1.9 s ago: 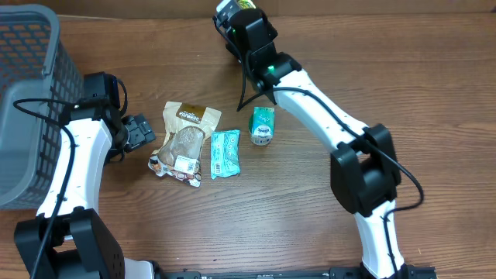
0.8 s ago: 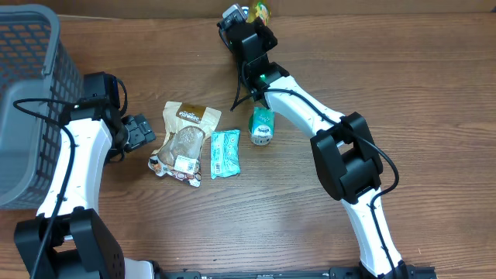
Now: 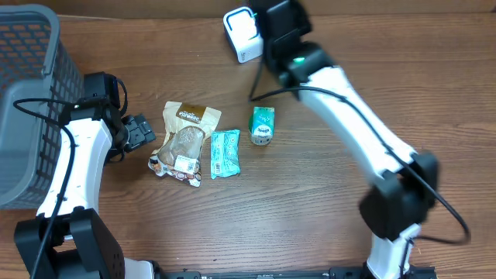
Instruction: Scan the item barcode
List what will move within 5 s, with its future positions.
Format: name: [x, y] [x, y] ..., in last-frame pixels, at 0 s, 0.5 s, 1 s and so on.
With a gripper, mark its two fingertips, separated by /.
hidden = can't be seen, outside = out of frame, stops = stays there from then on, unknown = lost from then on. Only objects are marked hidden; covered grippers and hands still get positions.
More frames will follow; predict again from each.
yellow bottle with silver cap: hidden [389, 71] [387, 111] stops
small teal tissue pack: [263, 122] [263, 122] [263, 122] [263, 122] [263, 122] [263, 122] [263, 122] [263, 122] [262, 123] [269, 123] [279, 122]
robot's right gripper: [290, 7]/[301, 2] [385, 66]/[397, 67] [387, 103]/[398, 106] [372, 102]/[409, 111] [347, 65]/[383, 73] [272, 118]/[303, 118] [270, 119]/[282, 120] [267, 123]/[276, 124] [266, 123]/[271, 124] [267, 126]/[270, 126] [286, 123]/[286, 123]

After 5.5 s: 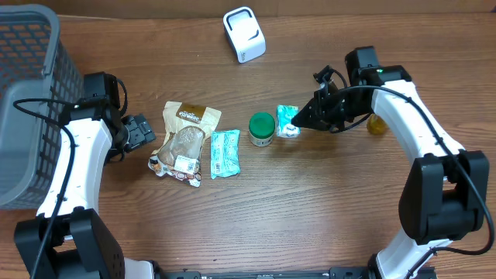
small teal tissue pack: [288, 121] [292, 107] [294, 113] [294, 113] [301, 123] [300, 127] [308, 124] [317, 103] [297, 40] [266, 11] [248, 15]
robot's right gripper: [295, 123]/[295, 123] [300, 113]/[300, 113] [302, 119]/[302, 119] [302, 119]/[302, 119] [310, 128]/[310, 128] [310, 130]/[310, 130] [312, 128]/[312, 128] [322, 114]/[322, 114] [320, 25]/[320, 25] [274, 11]/[274, 11] [256, 23]/[256, 23]

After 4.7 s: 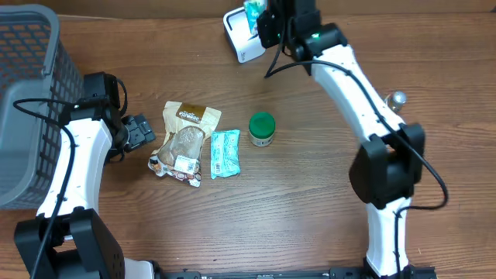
small teal tissue pack: [255, 14] [243, 16] hidden hidden hidden hidden hidden hidden hidden [350, 141] [354, 143]
robot's right gripper: [264, 20]/[264, 20] [256, 19]/[256, 19] [257, 14]/[257, 14] [256, 22]/[256, 22] [256, 21]/[256, 21] [246, 24]/[246, 24] [250, 19]/[250, 19] [250, 23]/[250, 23] [308, 81]/[310, 80] [324, 123]/[331, 122] [337, 140]/[345, 139]

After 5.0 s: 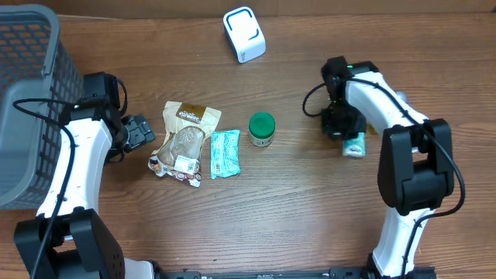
small teal tissue pack: [354, 143] [366, 146] stops
robot's right gripper: [337, 140]/[345, 139] [335, 141]/[348, 142] [267, 112]/[298, 114] [238, 113]/[276, 113] [243, 120]/[279, 122] [252, 129]/[280, 130] [248, 122]/[276, 124] [254, 130]/[280, 131] [248, 123]/[278, 125] stops

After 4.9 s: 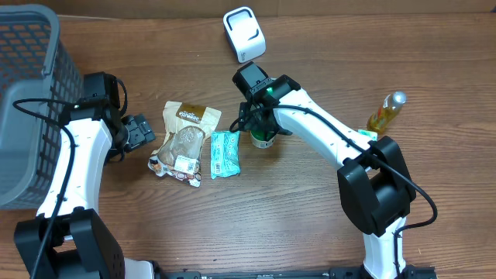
small jar with green lid: [263, 131] [267, 133] [271, 143] [269, 143] stops
robot's right gripper: [250, 125]/[280, 127] [258, 132]/[281, 134] [261, 146]/[286, 148] [247, 147]/[282, 152] [253, 132]/[288, 139] [257, 117]/[294, 119] [253, 110]/[289, 109] [262, 126]/[296, 117] [250, 143]/[282, 128] [255, 151]/[286, 136] [252, 139]/[288, 143]

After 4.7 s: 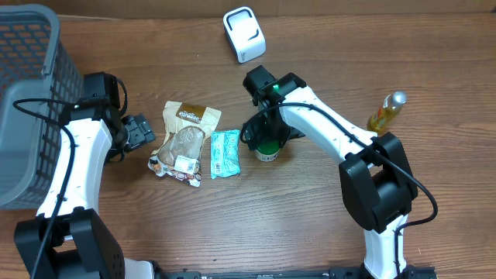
robot's right gripper: [255, 146]/[288, 136] [249, 138]/[283, 149] [254, 136]/[285, 153] [252, 137]/[283, 154] [253, 139]/[283, 155] [258, 143]/[281, 153] [261, 145]/[282, 151] [265, 143]/[286, 141] [262, 145]/[291, 142] [263, 147]/[289, 145] [258, 144]/[292, 144]

